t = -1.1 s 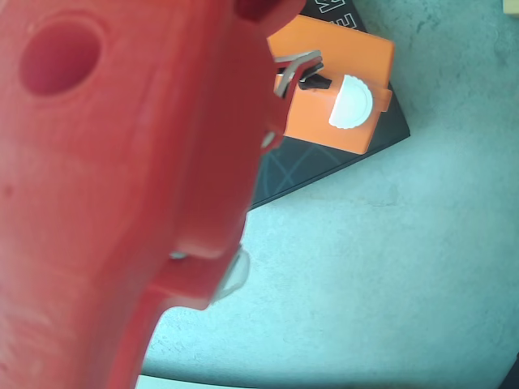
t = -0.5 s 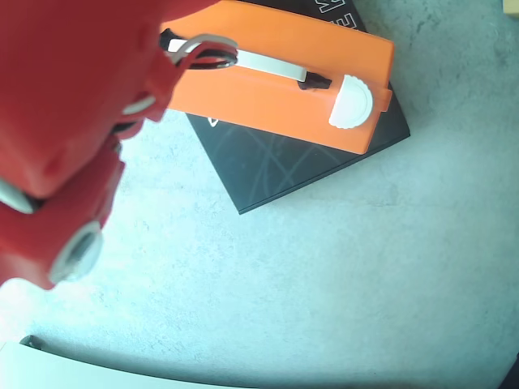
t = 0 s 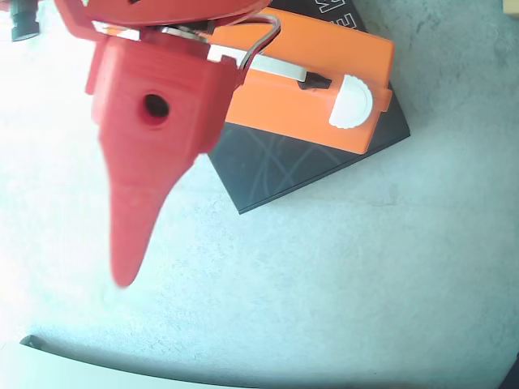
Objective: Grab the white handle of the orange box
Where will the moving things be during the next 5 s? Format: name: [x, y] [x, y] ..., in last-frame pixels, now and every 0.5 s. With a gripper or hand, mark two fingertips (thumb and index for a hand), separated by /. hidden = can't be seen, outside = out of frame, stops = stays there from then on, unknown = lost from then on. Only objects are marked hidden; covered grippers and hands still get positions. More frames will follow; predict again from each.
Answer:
orange box with white handle: [247, 68] [247, 68] [247, 68] [247, 68] [247, 68] [247, 68] [247, 68] [245, 76] [237, 92] [199, 174] [166, 258]
red robot gripper: [122, 285]/[127, 235] [184, 148]/[152, 117] [235, 45]/[208, 18] [241, 45]/[229, 17] [234, 57]/[249, 33] [225, 70]/[263, 51] [221, 81]/[255, 62] [216, 94]/[252, 77] [176, 123]/[207, 116] [159, 139]/[185, 135] [119, 213]/[136, 217]

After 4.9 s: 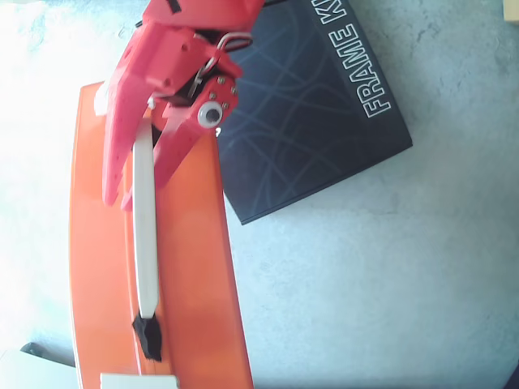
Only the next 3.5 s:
orange box with white handle: [155, 254] [213, 272] [259, 286] [261, 280] [263, 275] [267, 271] [297, 261] [282, 261]
red robot gripper: [109, 204]/[126, 209] [159, 249]/[178, 249] [198, 285]/[219, 282] [197, 287]/[216, 283] [195, 289]/[213, 285] [196, 291]/[212, 287] [208, 286]/[225, 280] [200, 284]/[217, 279]
human hand: outside outside outside outside outside [86, 121]/[49, 251] [126, 78]/[74, 214] [145, 37]/[58, 198]

